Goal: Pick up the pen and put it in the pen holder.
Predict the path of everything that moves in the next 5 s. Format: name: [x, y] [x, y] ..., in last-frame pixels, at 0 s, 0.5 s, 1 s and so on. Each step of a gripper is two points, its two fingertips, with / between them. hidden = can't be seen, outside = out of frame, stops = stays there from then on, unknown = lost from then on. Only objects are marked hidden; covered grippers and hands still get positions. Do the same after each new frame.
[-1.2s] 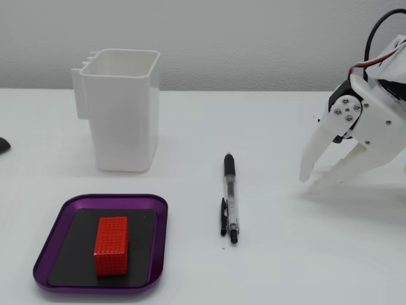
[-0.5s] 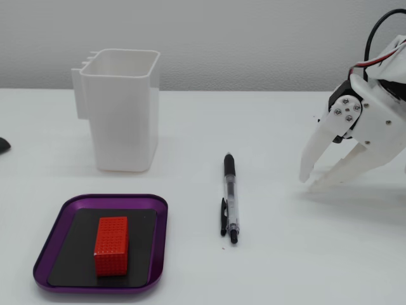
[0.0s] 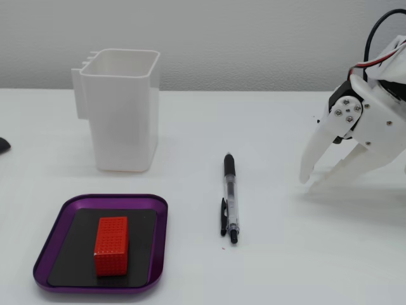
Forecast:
white robot gripper: [303, 182]/[310, 191] [289, 173]/[296, 182] [259, 160]/[287, 173] [233, 168]/[273, 180] [213, 194]/[254, 202] [205, 185]/[243, 196] [207, 192]/[245, 201] [215, 196]/[246, 203] [224, 199]/[244, 203] [222, 194]/[243, 200] [223, 187]/[246, 194]

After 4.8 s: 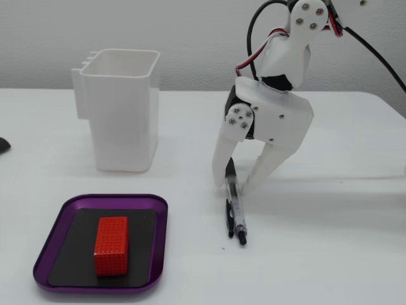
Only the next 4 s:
black and clear pen: [235, 199] [243, 200] [237, 138] [185, 26] [170, 8] [174, 29] [197, 80] [231, 147] [234, 147]
white robot gripper: [219, 187]/[242, 194] [230, 188]/[251, 194] [230, 130]/[248, 133] [199, 31]/[214, 34] outside [173, 26]/[188, 30] [166, 22]/[189, 33] [155, 12]/[190, 33] outside

